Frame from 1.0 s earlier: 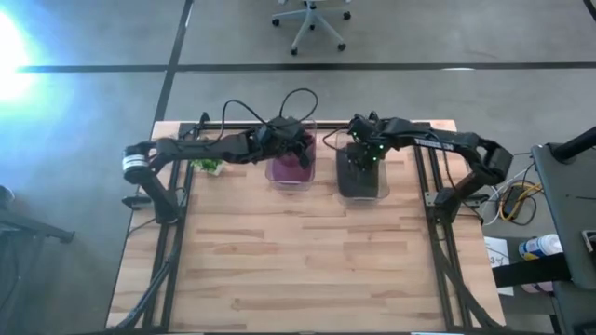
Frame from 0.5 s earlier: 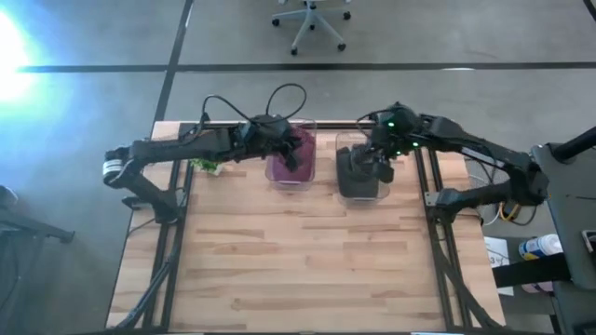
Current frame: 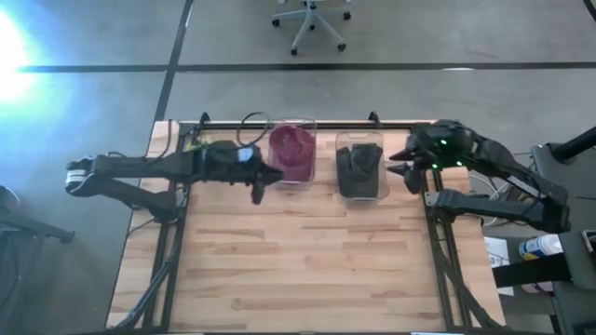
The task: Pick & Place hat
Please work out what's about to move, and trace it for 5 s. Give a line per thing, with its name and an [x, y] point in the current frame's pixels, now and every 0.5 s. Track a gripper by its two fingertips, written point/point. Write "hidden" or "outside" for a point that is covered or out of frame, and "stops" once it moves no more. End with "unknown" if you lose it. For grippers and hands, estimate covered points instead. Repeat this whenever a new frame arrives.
robot's left gripper: [284, 170]/[285, 173] [270, 186]/[269, 189] [257, 185]/[256, 187] [245, 189]/[244, 192] [244, 199]/[243, 198] [232, 206]/[230, 205] [217, 203]/[213, 203] [216, 213]/[212, 212] [212, 221]/[208, 220] [222, 214]/[219, 218] [236, 185]/[236, 189]
robot's right gripper: [385, 169]/[387, 160] [395, 186]/[393, 178] [394, 191]/[390, 183] [385, 195]/[382, 188] [383, 196]/[380, 190] [386, 214]/[381, 207] [390, 223]/[383, 215] stops

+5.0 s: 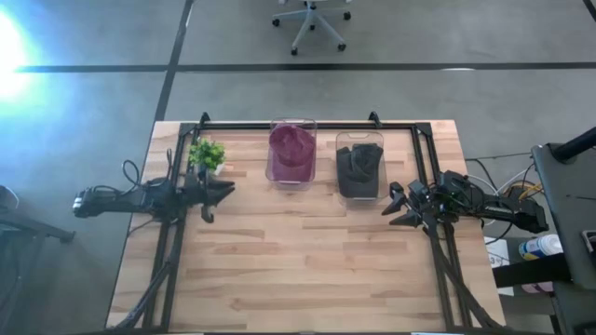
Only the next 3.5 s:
robot's right gripper: [389, 223]/[382, 216] [389, 223]/[382, 216] [389, 223]/[382, 215] [390, 223]/[383, 214] [379, 212]/[377, 201] stops

